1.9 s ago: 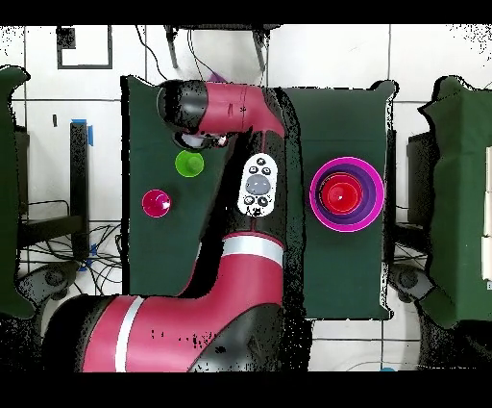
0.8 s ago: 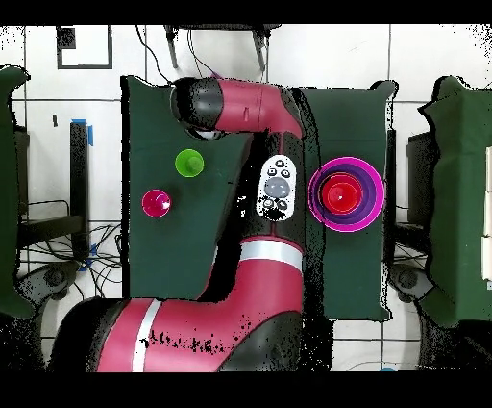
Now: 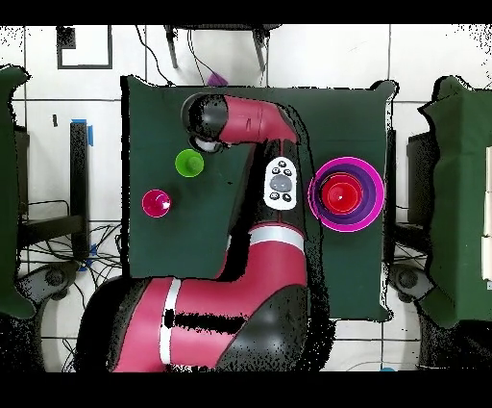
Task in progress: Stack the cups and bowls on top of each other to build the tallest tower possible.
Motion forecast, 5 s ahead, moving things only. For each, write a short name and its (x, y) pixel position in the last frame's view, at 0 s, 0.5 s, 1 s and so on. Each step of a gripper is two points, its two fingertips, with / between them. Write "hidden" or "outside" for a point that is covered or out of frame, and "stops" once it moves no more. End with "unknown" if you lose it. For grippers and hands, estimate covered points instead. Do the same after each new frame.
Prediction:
green cup: (190, 163) (190, 163) (190, 163) (190, 163) (190, 163) hidden hidden hidden hidden (225, 151) (274, 127)
gripper: (216, 132)/(229, 139) (210, 146)/(223, 152) (201, 146)/(215, 152) (187, 139)/(202, 145) (185, 154)/(199, 159) (188, 174)/(201, 179) (192, 175)/(205, 180) (202, 157)/(203, 158) (204, 156)/(204, 156) (241, 153)/(241, 153) (296, 130)/(296, 130)

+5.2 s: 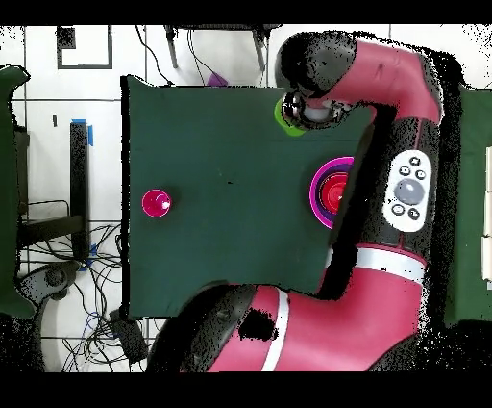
green cup: (293, 117) (307, 110) (305, 127) (314, 151) (323, 167) (324, 175) (324, 176) (334, 186) (343, 192) stops
gripper: (313, 120)/(313, 120) (329, 115)/(329, 115) (327, 133)/(327, 133) (335, 159)/(335, 159) (341, 174)/(341, 174) (338, 181)/(338, 181) (339, 180)/(339, 180) (352, 192)/(352, 192) (360, 198)/(360, 198) (355, 195)/(355, 195) (349, 195)/(353, 195)

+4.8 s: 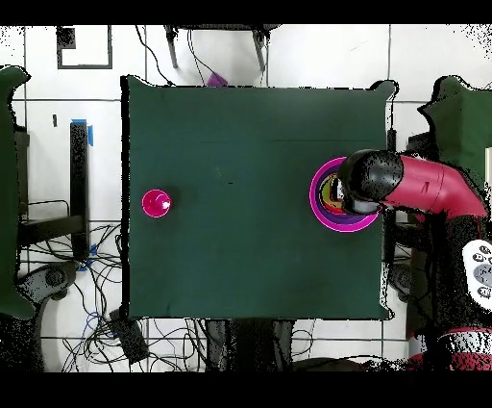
gripper: (351, 195)/(351, 195) (343, 195)/(359, 196) (343, 195)/(359, 196) (336, 191)/(353, 192) (288, 169)/(305, 168) (223, 140)/(240, 139) (192, 151)/(208, 153) (176, 173)/(191, 174) (174, 190)/(190, 192) (176, 196)/(192, 197) (171, 203)/(186, 204)

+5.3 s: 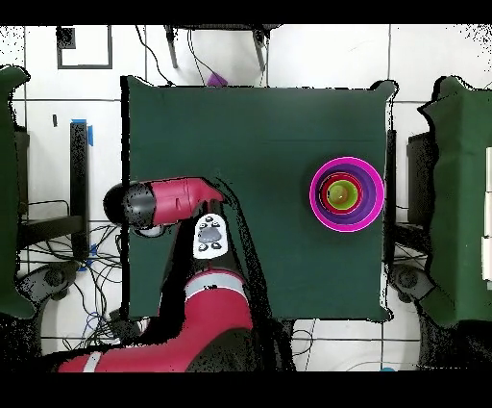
pink cup: hidden hidden hidden hidden hidden hidden (301, 188) (331, 183) (329, 166) (353, 155) (358, 153)
gripper: (162, 214)/(177, 215) (155, 217)/(169, 218) (166, 214)/(180, 215) (174, 210)/(174, 210) (180, 207)/(180, 207) (237, 195)/(237, 195) (316, 195)/(316, 195) (345, 191)/(345, 191) (346, 172)/(346, 172) (369, 160)/(369, 160) (374, 156)/(374, 156)

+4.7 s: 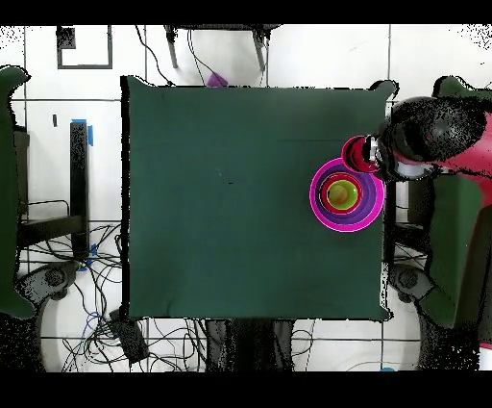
pink cup: (360, 154) (357, 152) (348, 152) (343, 151) (336, 155) (308, 152) (261, 149) (240, 173) (243, 201) (244, 217) hidden
gripper: (376, 159)/(376, 159) (371, 156)/(371, 156) (362, 156)/(362, 156) (358, 155)/(358, 155) (355, 156)/(355, 156) (342, 158)/(360, 158) (341, 157)/(358, 158) (337, 155)/(355, 155) (301, 139)/(318, 138) (247, 138)/(263, 137) (220, 149)/(235, 150)

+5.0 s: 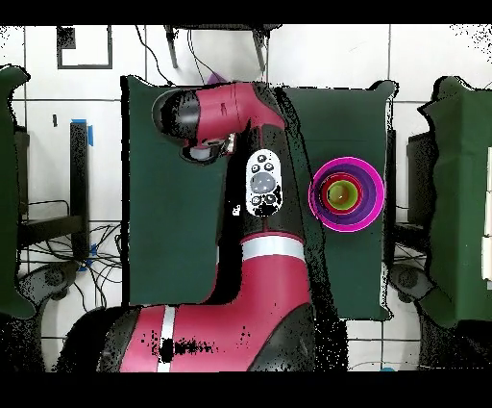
gripper: (220, 150)/(235, 151) (238, 163)/(253, 164) (258, 172)/(272, 174) (278, 174)/(292, 177) (280, 171)/(294, 174) (279, 172)/(293, 176) (279, 174)/(293, 178) (278, 175)/(292, 179) (288, 183)/(301, 187) (294, 195)/(307, 200) (297, 191)/(311, 196)

